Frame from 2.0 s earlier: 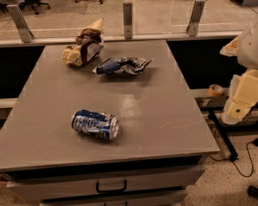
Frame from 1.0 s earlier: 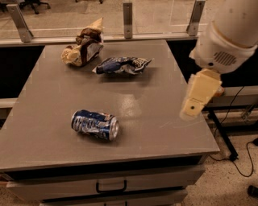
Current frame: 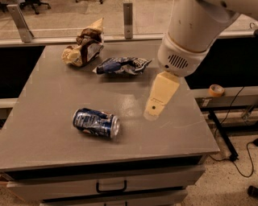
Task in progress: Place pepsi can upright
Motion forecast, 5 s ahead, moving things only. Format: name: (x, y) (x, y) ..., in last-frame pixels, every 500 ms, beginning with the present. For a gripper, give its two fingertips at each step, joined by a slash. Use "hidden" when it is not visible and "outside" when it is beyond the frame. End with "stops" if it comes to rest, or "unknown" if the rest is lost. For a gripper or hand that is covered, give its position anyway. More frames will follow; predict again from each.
blue pepsi can: (96, 123) (95, 125) (95, 126) (95, 125) (95, 126) (95, 126) (95, 126) (92, 126) (88, 126) (103, 105) (112, 93)
robot gripper: (150, 118)/(164, 59) (121, 121)/(143, 68) (95, 121)/(132, 77) (79, 122)/(127, 83) (75, 131)/(123, 90) (71, 141)/(118, 96) (80, 147)/(116, 104) (79, 143)/(106, 109) (78, 140)/(95, 115) (92, 117)/(108, 97) (101, 101)/(114, 85)

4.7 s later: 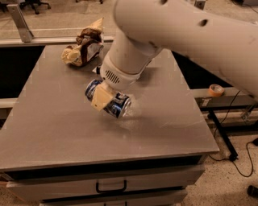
blue pepsi can: (108, 99) (114, 90) (121, 82) (122, 81) (121, 81) (119, 81) (115, 84) (111, 89) (109, 92) (108, 95) (112, 99)
robot gripper: (96, 109)/(112, 91) (103, 98)/(115, 82) (109, 86)/(119, 74) (112, 83)/(120, 72) (111, 83)/(120, 72) (109, 85)/(120, 72) (106, 90)/(117, 75) (102, 95)/(113, 79) (100, 99)/(111, 82) (97, 102)/(109, 84) (98, 117)/(124, 79)

